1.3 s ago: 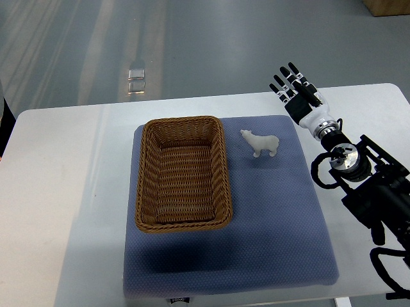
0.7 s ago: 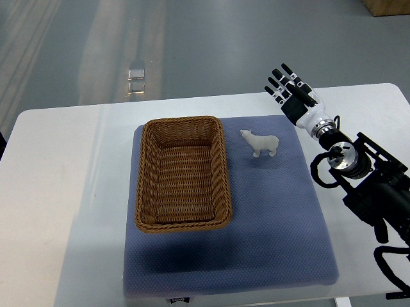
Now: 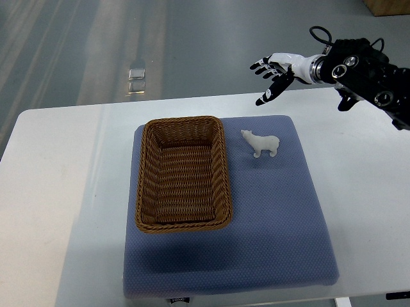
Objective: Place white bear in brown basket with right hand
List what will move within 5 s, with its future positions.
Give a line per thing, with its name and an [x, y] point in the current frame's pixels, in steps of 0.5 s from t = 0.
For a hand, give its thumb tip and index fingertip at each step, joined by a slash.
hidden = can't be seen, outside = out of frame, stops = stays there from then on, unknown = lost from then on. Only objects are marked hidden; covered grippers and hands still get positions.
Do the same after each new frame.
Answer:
white toy bear: [261, 143] [261, 143] [261, 143] [262, 144] [263, 145] [229, 141] [195, 138] [173, 140] [185, 155] [186, 163] [185, 166]
black and white robot hand: [258, 104]/[251, 68] [266, 117]/[249, 86] [257, 145]/[243, 114] [257, 150]/[248, 122] [257, 156]/[253, 130] [223, 154]/[219, 126] [190, 153]/[185, 122] [167, 155]/[163, 123] [179, 169]/[176, 139] [182, 176]/[173, 141] [194, 125]/[193, 89]

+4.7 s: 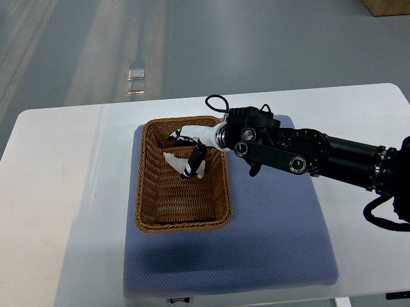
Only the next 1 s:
black and white robot hand: [183, 178]/[169, 139] [201, 90]/[209, 56] [250, 61]/[255, 36]

